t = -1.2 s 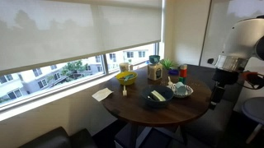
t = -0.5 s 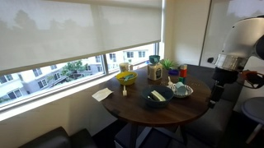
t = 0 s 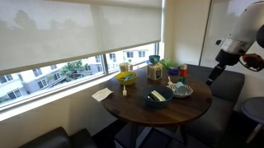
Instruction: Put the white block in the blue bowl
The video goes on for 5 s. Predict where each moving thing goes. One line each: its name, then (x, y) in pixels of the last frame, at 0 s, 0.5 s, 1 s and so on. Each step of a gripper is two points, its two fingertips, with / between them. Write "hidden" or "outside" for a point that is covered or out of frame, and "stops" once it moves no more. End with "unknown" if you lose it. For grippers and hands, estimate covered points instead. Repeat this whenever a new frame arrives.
gripper: (213, 80)/(208, 85) (220, 66)/(212, 72) (218, 65)/(211, 70) (218, 61)/(210, 65) (214, 52)/(208, 55) (209, 52)/(204, 54) (197, 58)/(192, 61) (189, 61)/(184, 63) (186, 65)/(181, 66) (185, 67)/(181, 68) (182, 61)/(179, 61)

